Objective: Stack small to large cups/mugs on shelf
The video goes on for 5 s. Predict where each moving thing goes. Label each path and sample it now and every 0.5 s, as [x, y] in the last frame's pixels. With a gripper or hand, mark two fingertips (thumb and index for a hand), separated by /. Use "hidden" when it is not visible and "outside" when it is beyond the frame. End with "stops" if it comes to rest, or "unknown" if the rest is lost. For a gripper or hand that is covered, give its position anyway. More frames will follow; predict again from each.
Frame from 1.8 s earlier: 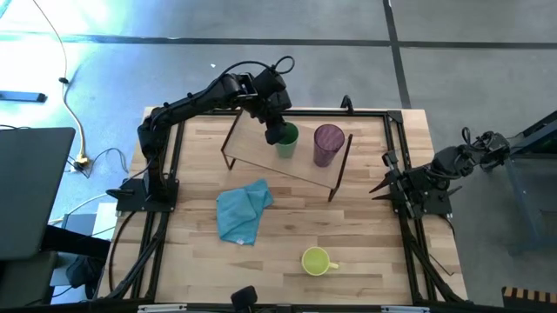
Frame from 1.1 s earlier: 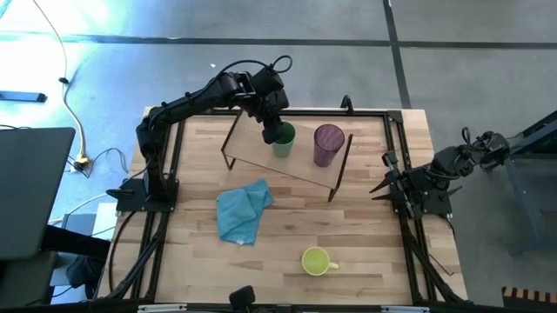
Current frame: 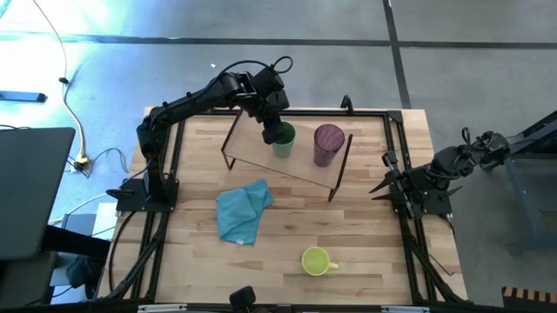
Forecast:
robot's left gripper: [282, 124]/[282, 125] [283, 121]/[284, 125] [284, 118]/[286, 126] [286, 114]/[288, 125] [284, 109]/[287, 120] [283, 110]/[285, 121] [285, 120]/[284, 132] [289, 148]/[283, 162] [294, 177]/[284, 192] [291, 205]/[280, 219] [288, 232]/[276, 244]
robot's right gripper: [370, 199]/[368, 194] [370, 199]/[368, 194] [370, 200]/[368, 195] [370, 200]/[368, 195] [370, 200]/[368, 195] [370, 200]/[368, 195] [370, 200]/[368, 195] [363, 203]/[361, 198] [360, 204]/[358, 200] stops

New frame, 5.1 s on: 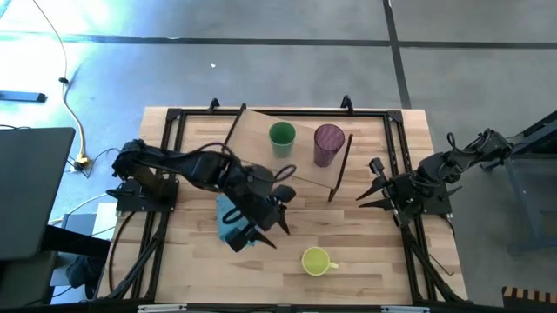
robot's left gripper: [289, 236]/[277, 248] [290, 257]/[278, 268] [286, 262]/[275, 273] [286, 254]/[278, 266] [290, 256]/[283, 268] [290, 257]/[284, 269] [283, 254]/[277, 266] [281, 251]/[275, 263] [284, 252]/[278, 264] [287, 258]/[280, 270] [298, 260]/[290, 270]
robot's right gripper: [357, 206]/[355, 202] [357, 207]/[355, 202] [358, 210]/[356, 206] [355, 213]/[353, 209] [353, 215]/[350, 210] [352, 215]/[350, 211] [346, 230]/[344, 226] [345, 237]/[344, 233] [344, 238]/[344, 233] [338, 233]/[338, 229] [336, 234]/[335, 229]

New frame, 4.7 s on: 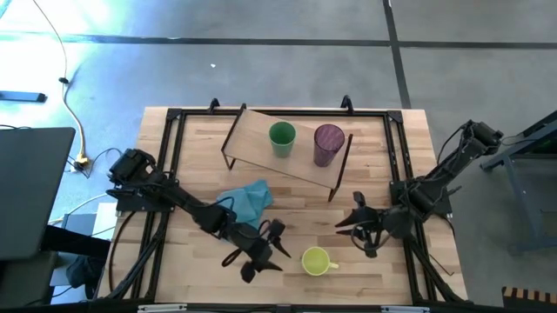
yellow-green mug: [318, 262] [318, 262] [318, 262] [318, 262] [318, 262] [318, 262] [318, 262] [316, 262] [308, 260] [289, 252] [280, 252]
robot's left gripper: [291, 259]/[283, 270] [303, 259]/[295, 268] [307, 253]/[299, 261] [313, 242]/[309, 255] [311, 241]/[310, 254] [314, 243]/[315, 255] [316, 245]/[316, 257] [316, 244]/[316, 252] [313, 247]/[312, 248] [295, 239]/[295, 239] [282, 239]/[282, 239]

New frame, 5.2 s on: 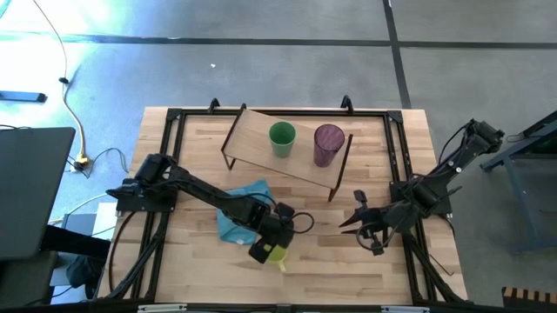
yellow-green mug: [276, 251] [276, 248] [275, 244] [273, 243] [273, 243] [273, 243] [273, 244] [269, 244] [260, 239] [250, 218] [243, 178]
robot's left gripper: [284, 238]/[283, 239] [285, 234]/[282, 240] [277, 224]/[275, 234] [271, 223]/[271, 233] [268, 227]/[269, 237] [269, 229]/[270, 238] [267, 230]/[267, 237] [269, 228]/[269, 228] [258, 222]/[258, 222] [250, 205]/[250, 205] [243, 160]/[243, 160]

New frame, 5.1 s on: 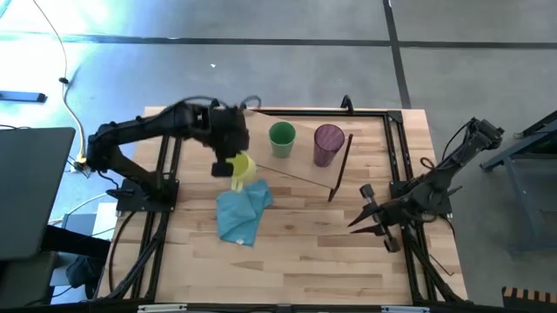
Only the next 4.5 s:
yellow-green mug: [242, 170] [245, 151] [248, 133] [249, 127] [249, 129] stops
human hand: outside outside [181, 310]/[183, 304] [184, 308]/[186, 302] [188, 305]/[192, 298] [191, 303]/[196, 296] [192, 301]/[196, 291] stops
robot's left gripper: [241, 152]/[241, 152] [240, 123]/[240, 123] [247, 109]/[247, 109] [251, 110]/[251, 110] [250, 113]/[250, 113] [251, 115]/[251, 115] stops
robot's right gripper: [349, 233]/[347, 229] [351, 217]/[349, 212] [345, 210]/[344, 205] [346, 215]/[344, 211] stops

